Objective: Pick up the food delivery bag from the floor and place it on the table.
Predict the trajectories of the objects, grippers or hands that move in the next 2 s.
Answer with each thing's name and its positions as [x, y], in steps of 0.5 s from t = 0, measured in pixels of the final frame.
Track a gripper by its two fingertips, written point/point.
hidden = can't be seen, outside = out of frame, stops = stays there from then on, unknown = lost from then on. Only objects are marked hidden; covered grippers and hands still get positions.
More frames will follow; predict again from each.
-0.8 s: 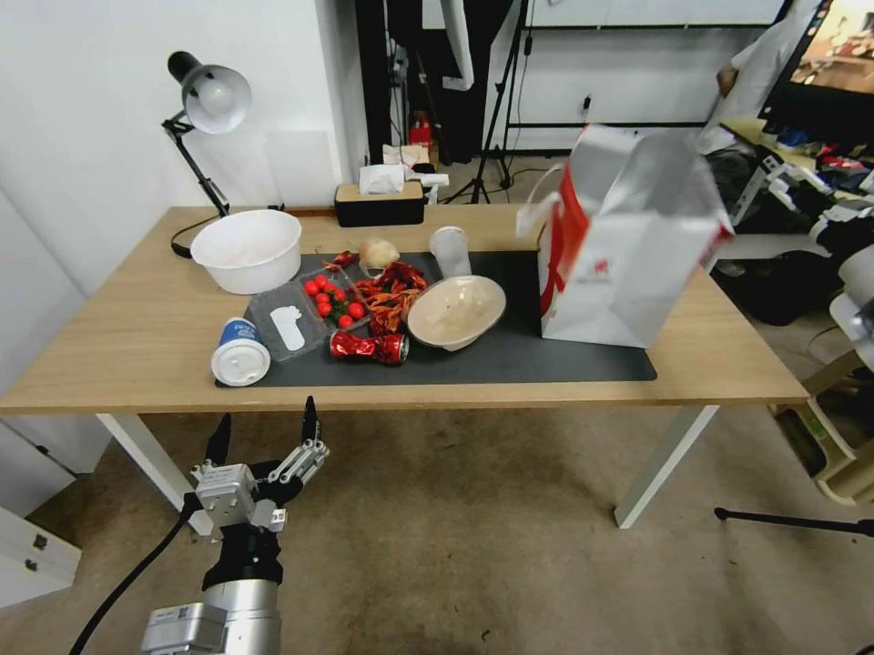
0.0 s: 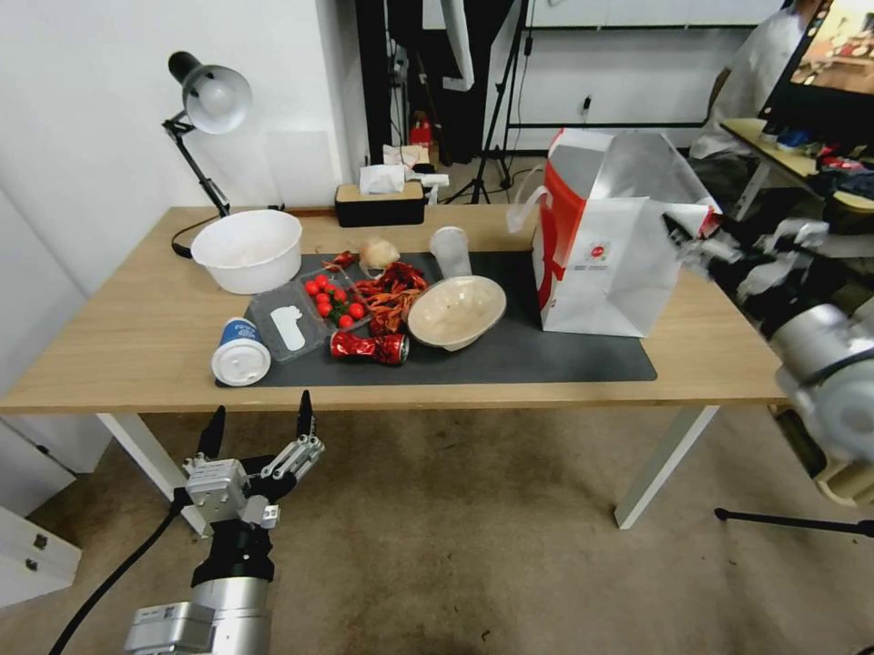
robot's left gripper: [227, 407]/[308, 392] [225, 412]/[305, 398] [244, 423]/[319, 413] [253, 438]/[326, 429] [253, 439]/[326, 429]
robot's right gripper: [722, 215]/[667, 214] [680, 302]/[621, 312] [666, 388]/[604, 399] [654, 404]/[595, 413] [654, 404]/[595, 413]

